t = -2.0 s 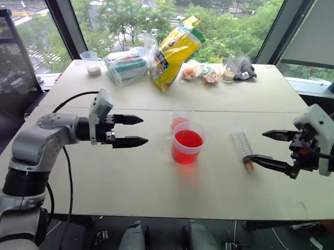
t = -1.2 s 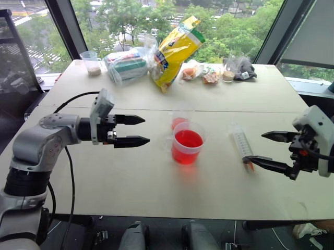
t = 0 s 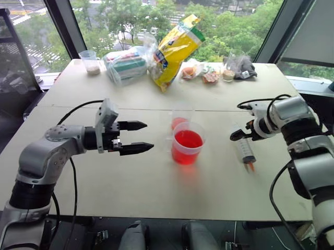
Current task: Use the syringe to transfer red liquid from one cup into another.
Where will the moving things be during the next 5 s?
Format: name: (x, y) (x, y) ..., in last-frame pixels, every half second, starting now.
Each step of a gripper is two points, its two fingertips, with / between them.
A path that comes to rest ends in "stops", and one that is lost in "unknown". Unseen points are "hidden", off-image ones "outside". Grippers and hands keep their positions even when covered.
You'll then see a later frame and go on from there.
clear syringe with orange tip: (242, 145) (242, 128) (235, 98) (205, 113) (187, 124) (188, 124) (191, 123) (191, 123) (189, 121) (188, 119) (188, 115)
left gripper: (147, 126)/(154, 146) (146, 115)/(154, 135) (149, 103)/(157, 122) (162, 84)/(170, 105) (175, 69)/(183, 90) (181, 80)/(188, 102) (197, 91)/(199, 96) (197, 92)/(199, 95) (193, 86)/(196, 93) (190, 80)/(194, 91) (182, 80)/(187, 93)
right gripper: (234, 134)/(230, 139) (232, 117)/(229, 120) (229, 85)/(221, 89) (205, 98)/(192, 105) (190, 108)/(175, 116) (192, 108)/(176, 115) (195, 108)/(179, 114) (194, 108)/(179, 114) (192, 109)/(177, 115) (191, 109)/(176, 116) (191, 105)/(177, 112)

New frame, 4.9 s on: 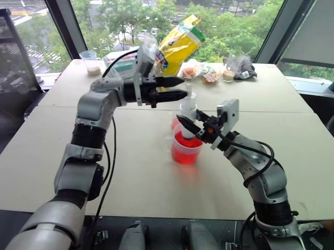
clear syringe with orange tip: (188, 118) (189, 104) (189, 91) (188, 84) (187, 86) (188, 89) (187, 89) (186, 90) stops
left gripper: (185, 81)/(189, 93) (172, 78)/(178, 90) (160, 75)/(167, 86) (170, 63)/(178, 74) (185, 59)/(192, 69) (190, 59)/(197, 71) (190, 60)/(197, 71) (190, 60)/(198, 70) (190, 62)/(196, 68) (191, 64)/(193, 66) (189, 68)/(191, 70)
right gripper: (191, 107)/(176, 115) (191, 94)/(177, 101) (192, 82)/(178, 87) (191, 75)/(177, 80) (190, 77)/(176, 82) (191, 78)/(178, 84) (191, 80)/(177, 85) (190, 80)/(176, 86) (189, 80)/(176, 86) stops

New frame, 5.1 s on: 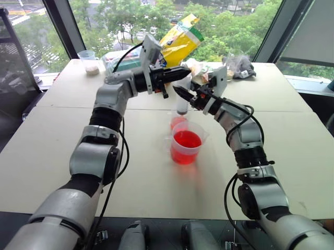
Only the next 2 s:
clear syringe with orange tip: (184, 91) (184, 87) (190, 89) (217, 115) (244, 141)
left gripper: (189, 69)/(191, 71) (177, 71)/(183, 78) (163, 68)/(172, 78) (161, 86)/(170, 96) (160, 104)/(168, 115)
right gripper: (186, 80)/(173, 86) (187, 74)/(173, 80) (192, 76)/(179, 82) (214, 101)/(205, 106) (236, 127)/(232, 131)

